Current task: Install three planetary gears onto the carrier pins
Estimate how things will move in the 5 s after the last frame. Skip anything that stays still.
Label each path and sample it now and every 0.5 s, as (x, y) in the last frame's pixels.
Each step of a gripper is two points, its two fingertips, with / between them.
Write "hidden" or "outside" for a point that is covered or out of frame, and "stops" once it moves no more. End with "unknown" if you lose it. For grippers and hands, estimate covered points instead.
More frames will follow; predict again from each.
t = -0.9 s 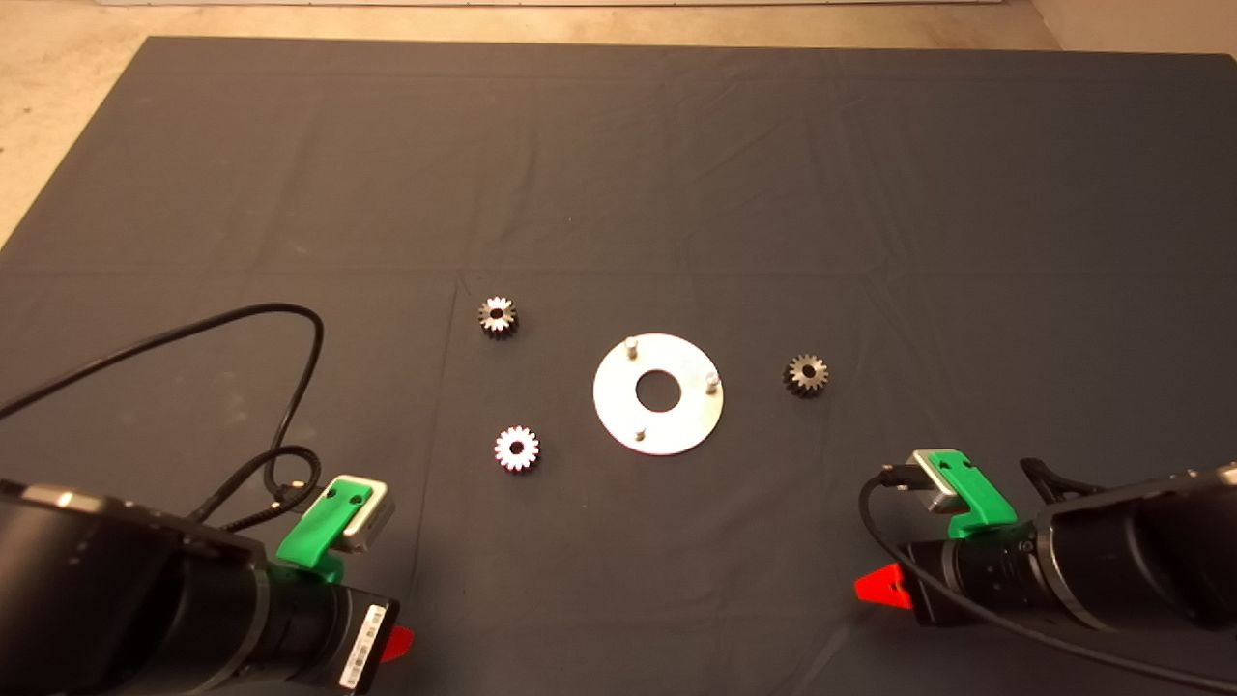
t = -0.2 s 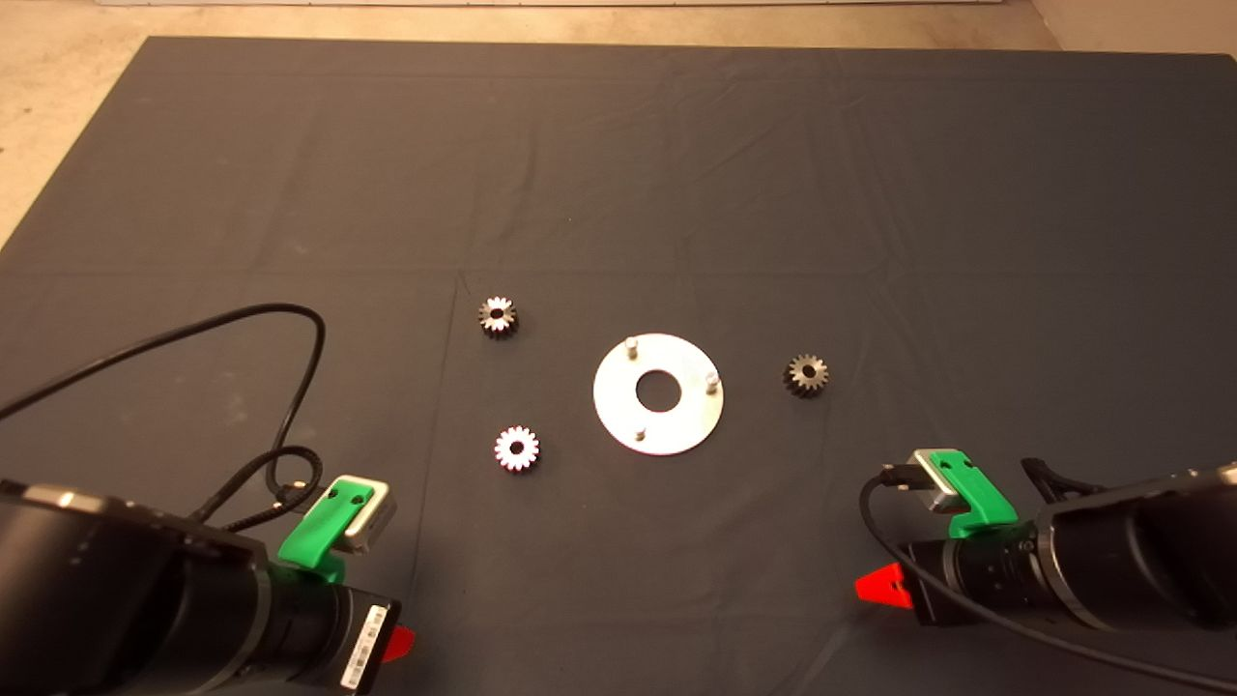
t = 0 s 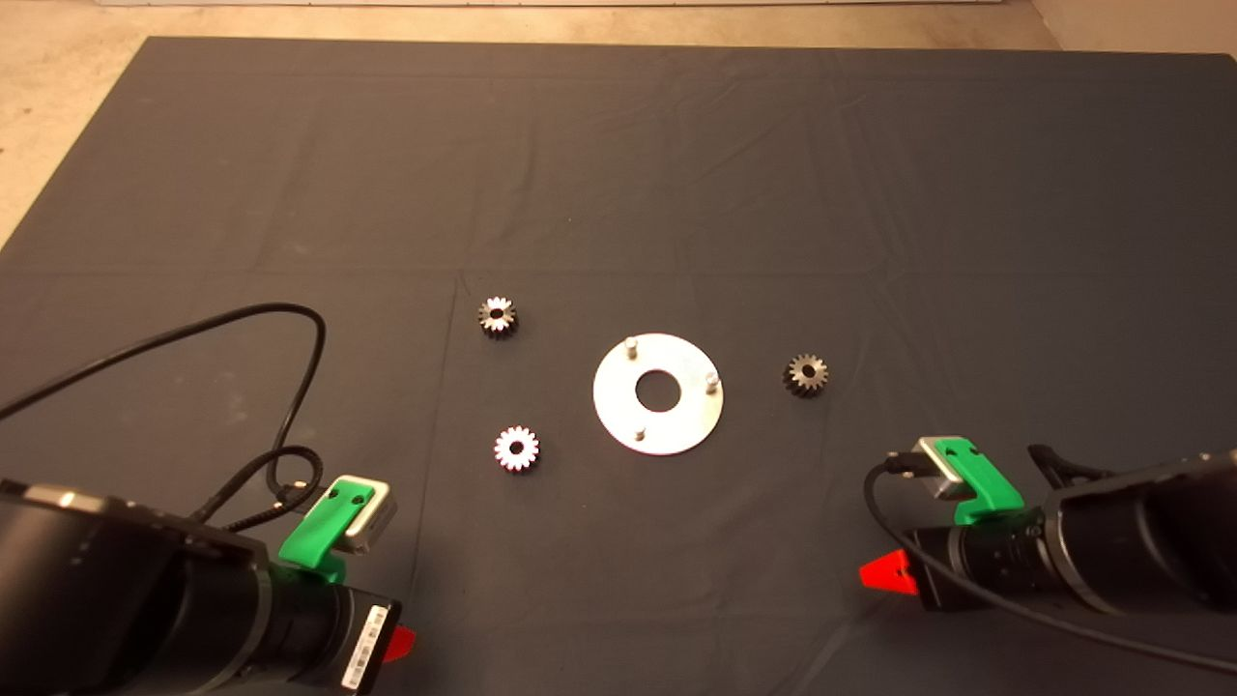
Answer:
robot's left gripper: (344, 629)/(400, 642) (365, 630)/(420, 646) (367, 630)/(421, 646) (370, 633)/(425, 649) (387, 635)/(442, 651) stops
robot's right gripper: (871, 582)/(935, 578) (883, 520)/(947, 516) (883, 456)/(945, 455) (843, 425)/(903, 422) (812, 406)/(870, 404) (812, 394)/(869, 392) (765, 392)/(820, 389) (765, 384)/(820, 382) (785, 375)/(841, 372) stops

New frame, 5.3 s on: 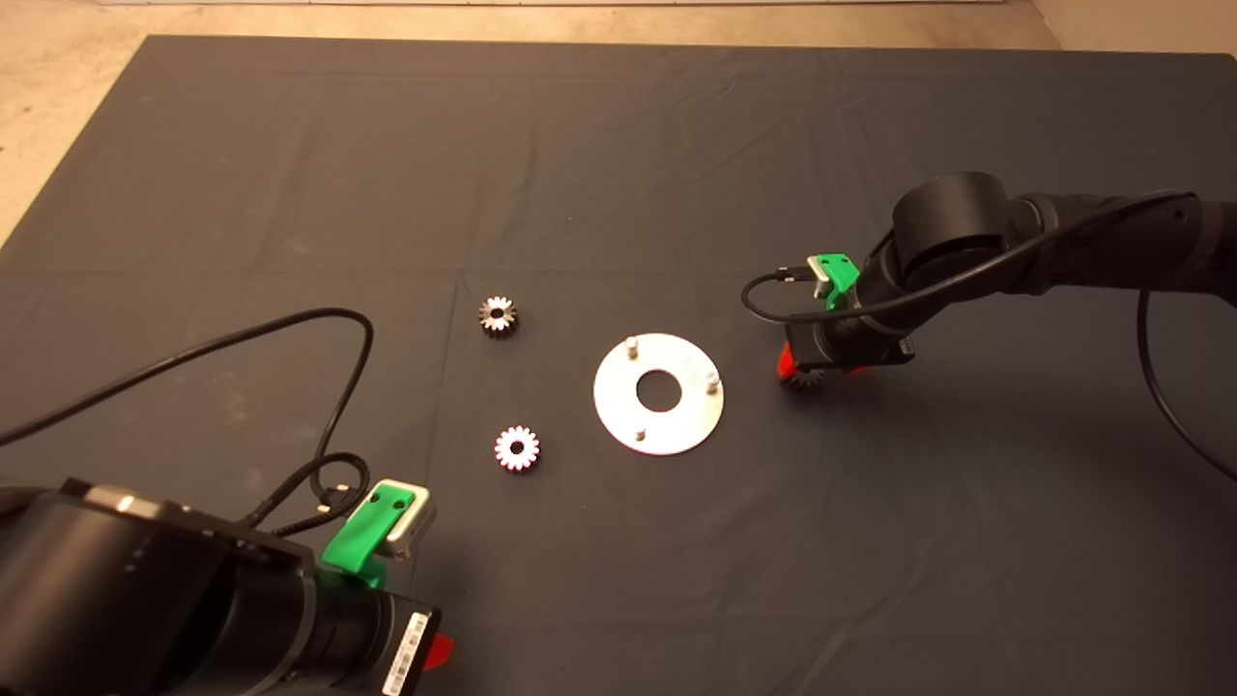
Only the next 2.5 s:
robot's right gripper: (788, 377)/(841, 375) (790, 378)/(835, 377) (794, 381)/(831, 380) (794, 380)/(825, 379) (793, 381)/(822, 380) (779, 389)/(806, 384)

